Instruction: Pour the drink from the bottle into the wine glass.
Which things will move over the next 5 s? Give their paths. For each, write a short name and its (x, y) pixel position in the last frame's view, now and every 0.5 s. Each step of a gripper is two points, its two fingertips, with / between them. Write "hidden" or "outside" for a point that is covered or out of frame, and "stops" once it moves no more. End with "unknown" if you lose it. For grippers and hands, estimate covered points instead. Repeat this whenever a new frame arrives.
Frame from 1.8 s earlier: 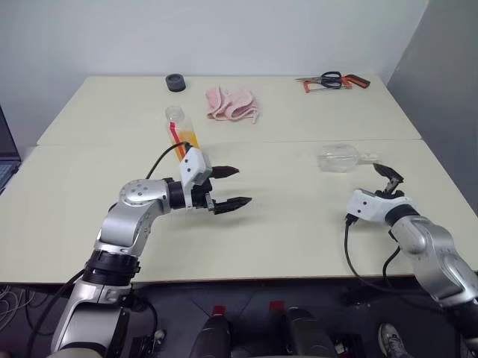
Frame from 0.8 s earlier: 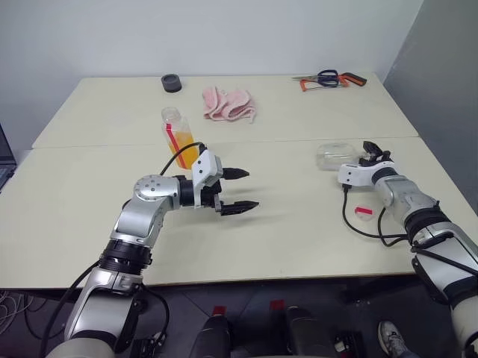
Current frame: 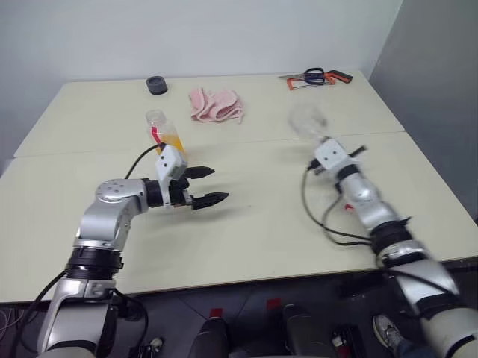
clear wine glass: (314, 131) (272, 136) (273, 140) (273, 140) (273, 140) (277, 141) (281, 140) stops
orange drink bottle with red stripe: (166, 141) (175, 139) (173, 139) (173, 139) (173, 139) (177, 139) (181, 137) (180, 138) (196, 129) (221, 115) (247, 101)
left gripper: (215, 171)/(229, 194) (203, 166)/(219, 189) (207, 145)/(223, 172) (212, 140)/(228, 168) (213, 134)/(230, 162) (186, 160)/(210, 177) (158, 155)/(187, 163) (163, 137)/(192, 143) (181, 123)/(209, 132) (209, 105)/(235, 118) (238, 88)/(261, 105)
right gripper: (319, 145)/(326, 139) (270, 152)/(276, 150) (269, 154)/(276, 153) (257, 166)/(275, 159) (257, 171)/(279, 162) (264, 202)/(285, 188) (263, 205)/(285, 187) (260, 199)/(282, 180) (264, 185)/(289, 167) (274, 168)/(302, 150) (284, 150)/(314, 133)

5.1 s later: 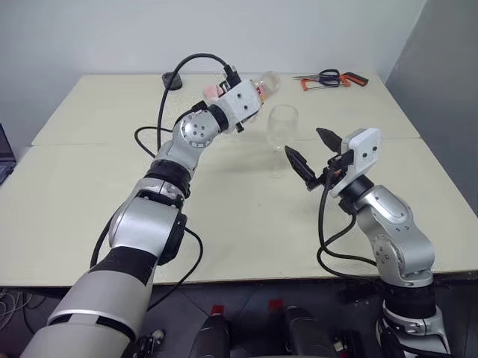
orange drink bottle with red stripe: (249, 97) (250, 92) (251, 88) (251, 86) (249, 85) (249, 82) stops
left gripper: (239, 84)/(261, 103) (249, 80)/(259, 104) (258, 76)/(258, 104) (259, 76)/(255, 103) (256, 76)/(250, 102) (258, 72)/(250, 99) (258, 73)/(248, 99) stops
right gripper: (285, 145)/(316, 128) (283, 147)/(314, 130) (281, 148)/(312, 131) (282, 146)/(313, 129) (285, 153)/(316, 135) (295, 151)/(326, 130) (294, 152)/(325, 131) (293, 154)/(323, 133) stops

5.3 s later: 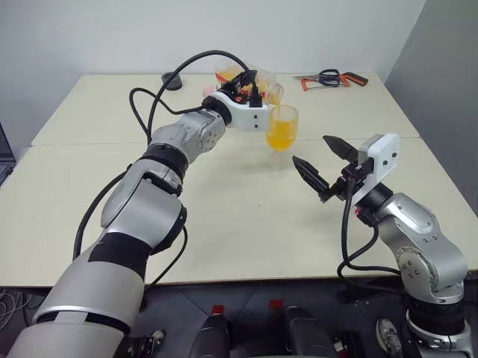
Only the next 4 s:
orange drink bottle with red stripe: (248, 80) (249, 81) (251, 83) (246, 98) (191, 122) (168, 132) (164, 133) stops
left gripper: (258, 70)/(246, 97) (258, 71)/(248, 98) (260, 70)/(253, 98) (240, 86)/(257, 103) (177, 114)/(201, 120) (152, 124)/(176, 127) (147, 132)/(173, 136) (143, 140)/(173, 146) (140, 146)/(172, 152)
right gripper: (292, 156)/(323, 136) (291, 157)/(321, 137) (290, 157)/(321, 137) (284, 157)/(314, 135) (247, 170)/(273, 143) (238, 174)/(261, 146) (254, 178)/(278, 153) (274, 183)/(299, 162) (297, 183)/(326, 167)

